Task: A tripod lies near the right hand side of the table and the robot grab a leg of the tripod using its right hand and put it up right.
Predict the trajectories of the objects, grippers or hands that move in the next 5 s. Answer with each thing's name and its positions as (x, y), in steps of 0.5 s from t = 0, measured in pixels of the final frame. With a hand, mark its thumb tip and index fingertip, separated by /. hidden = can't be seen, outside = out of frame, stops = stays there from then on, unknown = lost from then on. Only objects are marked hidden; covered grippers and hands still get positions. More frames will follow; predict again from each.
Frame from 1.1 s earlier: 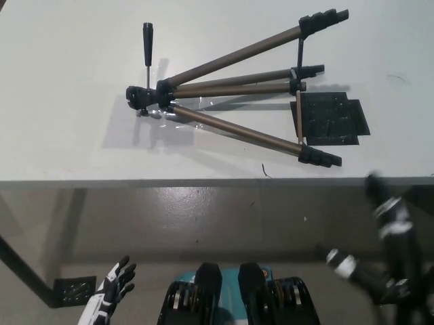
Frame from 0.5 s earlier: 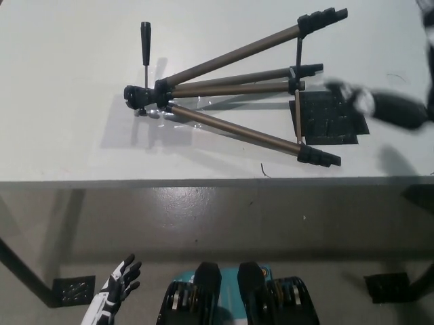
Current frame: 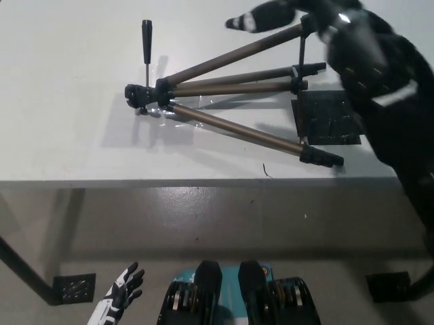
bronze and black tripod: (240, 88) (240, 88) (240, 89) (243, 88) (252, 66) (273, 27) (264, 12) (245, 22) (235, 42) (229, 45) (230, 44)
left robot hand: (136, 264)/(143, 272) (136, 267)/(143, 275) (135, 269)/(142, 277) (136, 268)/(143, 276) (136, 265)/(143, 273) (139, 267)/(146, 275) (142, 271)/(149, 278) (145, 271)/(151, 278) (147, 268)/(153, 275) stops
right robot hand: (227, 24)/(261, 0) (238, 68)/(212, 6) (269, 58)/(256, 35) (279, 59)/(266, 43) (289, 48)/(278, 28) (306, 14)/(315, 1) (296, 22)/(304, 10) (269, 62)/(267, 45) (259, 84)/(266, 68) (258, 83)/(278, 49) (256, 84)/(285, 47)

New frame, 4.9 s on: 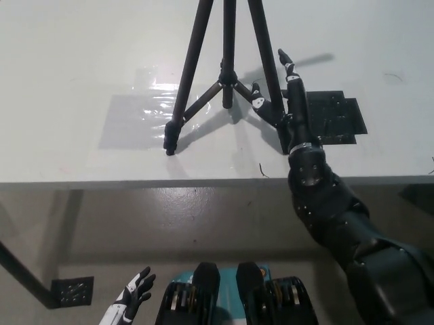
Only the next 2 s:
bronze and black tripod: (229, 45) (232, 43) (239, 45) stops
right robot hand: (255, 84)/(280, 50) (258, 84)/(304, 35) (313, 60)/(374, 2) (333, 181)/(394, 109) (319, 284)/(363, 209)

